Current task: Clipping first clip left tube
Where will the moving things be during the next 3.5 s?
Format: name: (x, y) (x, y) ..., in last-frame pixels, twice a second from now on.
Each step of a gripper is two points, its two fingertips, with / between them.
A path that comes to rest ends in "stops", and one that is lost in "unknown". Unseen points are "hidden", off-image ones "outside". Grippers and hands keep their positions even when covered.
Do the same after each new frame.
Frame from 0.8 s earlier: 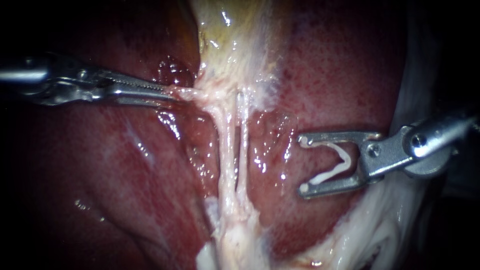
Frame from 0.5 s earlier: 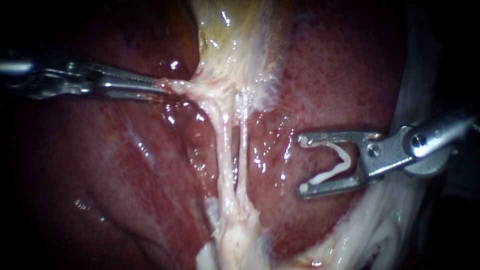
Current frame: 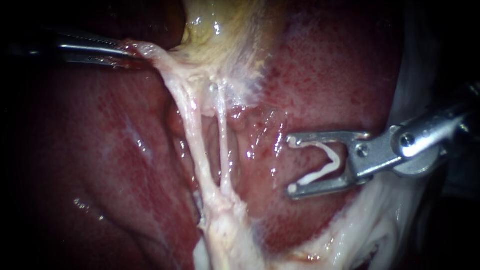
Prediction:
white surgical clip: (317, 163) (259, 173) (240, 188) (224, 197) (205, 202) (203, 202) (200, 202) (197, 202)
right gripper: (290, 141)/(291, 191) (235, 151)/(230, 199) (220, 170)/(213, 211) (203, 180)/(201, 222) (183, 186)/(181, 224) (179, 191)/(177, 219) (176, 195)/(174, 214) (173, 199)/(171, 210)

